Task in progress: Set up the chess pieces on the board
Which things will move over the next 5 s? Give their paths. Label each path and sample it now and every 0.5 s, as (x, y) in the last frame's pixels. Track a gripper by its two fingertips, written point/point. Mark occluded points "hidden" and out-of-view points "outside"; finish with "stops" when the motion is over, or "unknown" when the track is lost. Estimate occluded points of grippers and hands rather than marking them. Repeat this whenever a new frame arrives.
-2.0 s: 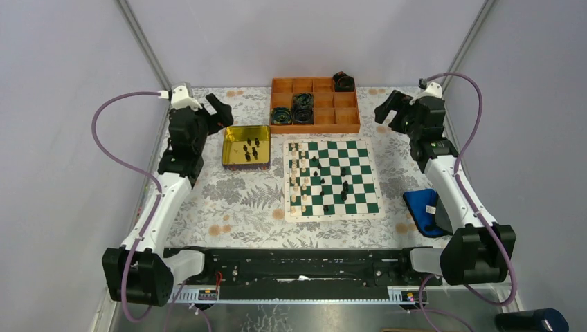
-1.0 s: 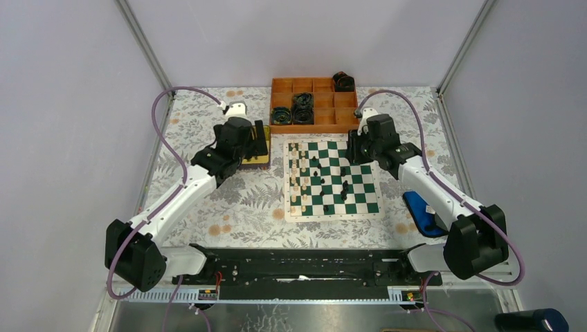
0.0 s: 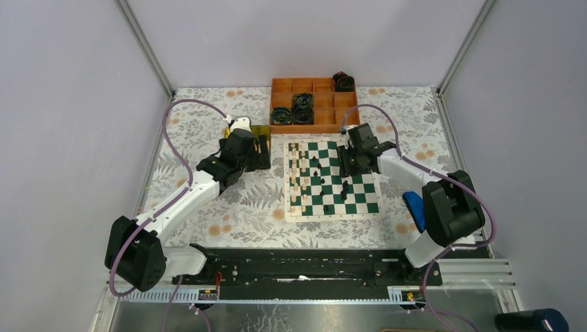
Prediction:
black chess piece: (343, 172) (343, 172) (345, 170) (347, 167) (365, 164) stops
right gripper: (342, 176)/(349, 175) (342, 172)/(348, 171) (343, 168)/(348, 168) (346, 165)/(350, 165) (363, 162)/(368, 162) (364, 163)/(369, 163) (363, 165)/(369, 165) (363, 165)/(369, 165) (361, 165)/(371, 165) (356, 153)/(371, 153) (348, 157)/(363, 157)

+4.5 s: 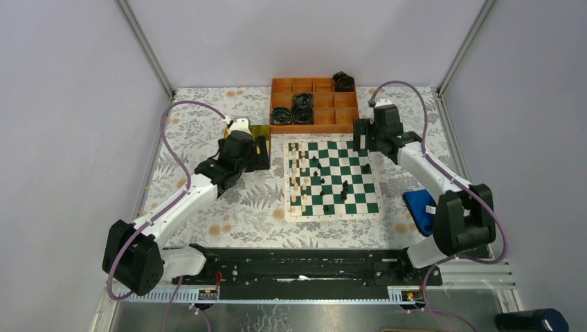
black chess piece: (346, 185) (346, 185) (346, 185) (346, 185) (346, 185) (346, 185) (346, 185) (346, 185) (346, 184) (346, 172) (356, 156)
right gripper: (356, 150)/(371, 150) (348, 158)/(363, 158) (340, 165)/(355, 165) (342, 173)/(354, 173) (343, 181)/(353, 180) (344, 183)/(352, 182) (344, 182)/(351, 181) (344, 181)/(350, 181) (344, 179)/(349, 179) (344, 169)/(349, 169) (354, 153)/(360, 153)

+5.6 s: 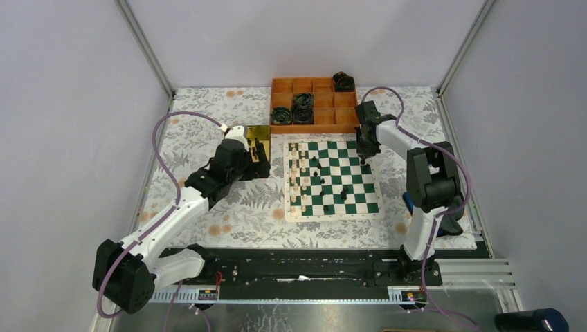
right gripper: (360, 158)/(366, 158) (361, 158)/(367, 158) (361, 156)/(367, 156) (360, 156)/(369, 156) (358, 140)/(371, 140) (329, 153)/(340, 150) (319, 160)/(328, 157) (317, 162)/(324, 160) (317, 162)/(323, 162) (317, 163)/(322, 162) (324, 156)/(329, 155)

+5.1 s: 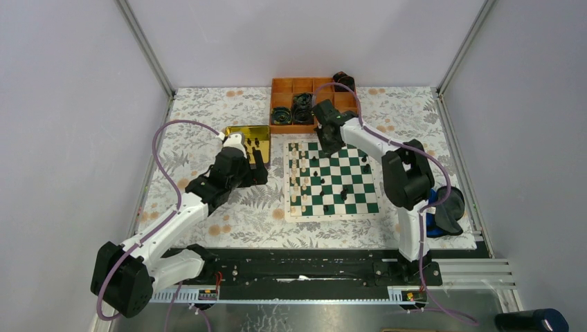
black pawn: (328, 156) (348, 151) (353, 152) stops
right gripper: (327, 154)/(331, 153) (346, 148)/(351, 148) (350, 150)/(356, 150) (351, 150)/(356, 150) (350, 150)/(356, 150) (343, 149)/(354, 148) (324, 149)/(334, 148) (312, 152)/(321, 150) stops

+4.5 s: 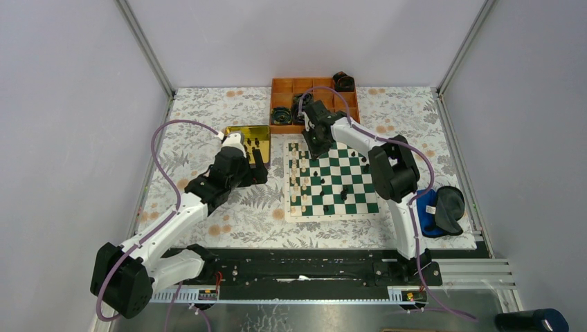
black pawn: (314, 159) (315, 154) (323, 146) (339, 142) (350, 141) (352, 144) (352, 145) (352, 145) (352, 145) hidden hidden
right gripper: (313, 157)/(317, 155) (313, 152)/(318, 151) (321, 144)/(325, 143) (337, 141)/(342, 140) (348, 140)/(353, 140) (349, 142)/(355, 142) (349, 142)/(356, 142) (344, 142)/(354, 142) (327, 155)/(337, 152) (319, 174)/(328, 171) (318, 179)/(326, 176)

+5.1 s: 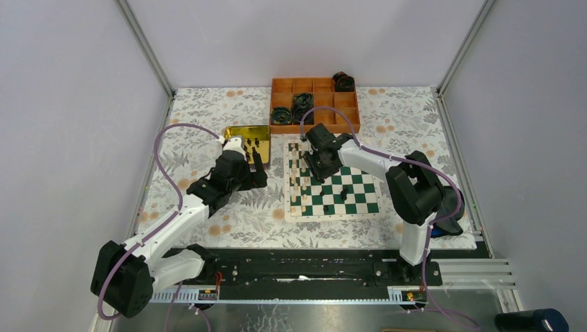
black pawn: (322, 181) (321, 181) (321, 181) (331, 172) (343, 166) (354, 162) (354, 161) (354, 161) (354, 161) hidden hidden
right gripper: (318, 180)/(326, 176) (319, 180)/(324, 177) (319, 179)/(324, 177) (329, 170)/(334, 169) (341, 164)/(346, 163) (351, 160)/(356, 160) (352, 159)/(357, 159) (349, 160)/(359, 159) (349, 152)/(359, 151) (341, 175)/(352, 173) (341, 182)/(351, 180)

